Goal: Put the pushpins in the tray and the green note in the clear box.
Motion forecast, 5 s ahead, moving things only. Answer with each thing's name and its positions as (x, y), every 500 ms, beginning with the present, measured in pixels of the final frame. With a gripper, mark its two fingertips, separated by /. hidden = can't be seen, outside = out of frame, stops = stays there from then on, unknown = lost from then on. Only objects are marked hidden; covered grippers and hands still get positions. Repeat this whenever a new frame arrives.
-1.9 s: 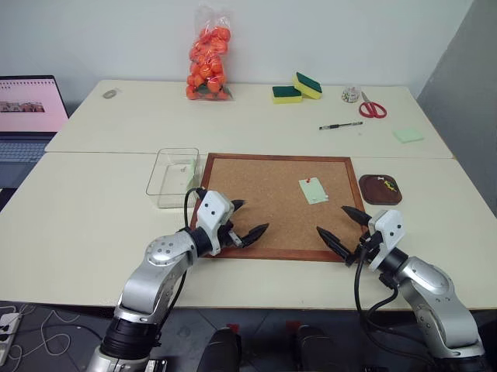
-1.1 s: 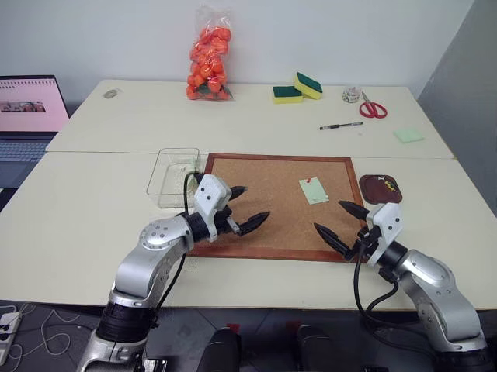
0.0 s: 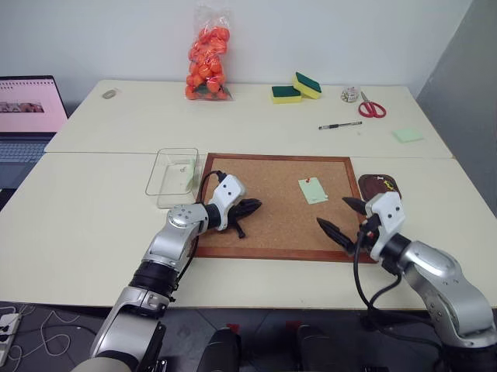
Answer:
red pushpin: (308, 181) (308, 181) (308, 181) hidden hidden hidden hidden hidden hidden hidden (391, 191)
right gripper: (316, 218)/(342, 198) (305, 181)/(330, 170) (299, 180)/(318, 173) (306, 179)/(311, 178) (307, 173)/(312, 171) (324, 157)/(327, 155) (379, 176)/(384, 173) (377, 183)/(393, 176) (355, 188)/(371, 181) (334, 192)/(349, 187) (322, 195)/(334, 191)

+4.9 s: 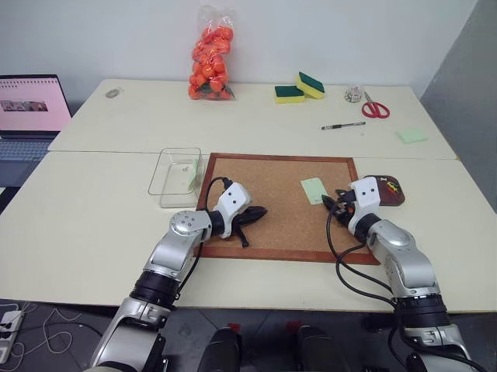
white pushpin: (327, 197) hidden hidden hidden hidden hidden hidden (385, 191) stops
right gripper: (322, 195)/(335, 190) (325, 194)/(329, 192) (334, 185)/(337, 183) (368, 177)/(372, 174) (378, 185)/(388, 182) (361, 187)/(380, 182) (329, 195)/(350, 187) (306, 202)/(326, 193) (309, 200)/(322, 193) (311, 198)/(318, 193) (316, 187)/(319, 184)

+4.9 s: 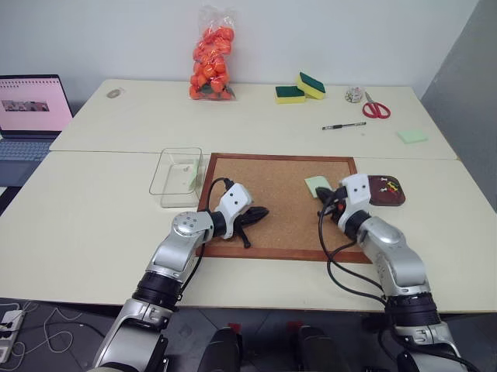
green paper note: (319, 187) (321, 176) (317, 176) (313, 177) (306, 177) (297, 181) (290, 184) (289, 183) (295, 182) (299, 184) (300, 178)
left gripper: (267, 208)/(269, 211) (268, 207)/(269, 209) (270, 188)/(277, 202) (272, 170)/(284, 194) (278, 158)/(291, 190) (288, 167)/(294, 195) (294, 180)/(295, 197) (294, 183)/(294, 187) (294, 178)/(294, 182) (296, 179)/(295, 182) (295, 172)/(294, 175)
right gripper: (315, 190)/(318, 187) (320, 176)/(322, 173) (318, 176)/(320, 173) (315, 176)/(317, 173) (310, 177)/(311, 173) (301, 180)/(302, 176) (295, 182)/(296, 179) (292, 182)/(294, 179) (297, 177)/(298, 174) (296, 171)/(297, 168) (326, 159)/(328, 155)

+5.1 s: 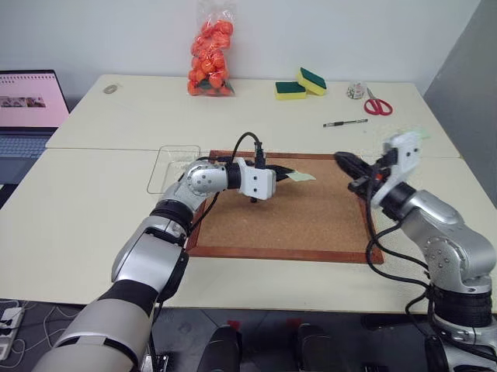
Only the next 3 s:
green paper note: (300, 176) (297, 178) (297, 176) (281, 147) (210, 137) (186, 144) (182, 168)
left gripper: (295, 170)/(294, 173) (291, 174)/(290, 177) (291, 172)/(290, 174) (276, 147)/(275, 150) (207, 141)/(206, 143) (182, 150)/(182, 153) (155, 158)/(183, 162)
right gripper: (334, 156)/(336, 153) (384, 178)/(387, 175) (383, 180)/(395, 174) (349, 175)/(373, 161) (290, 195)/(303, 163) (274, 199)/(283, 164) (279, 197)/(288, 162)

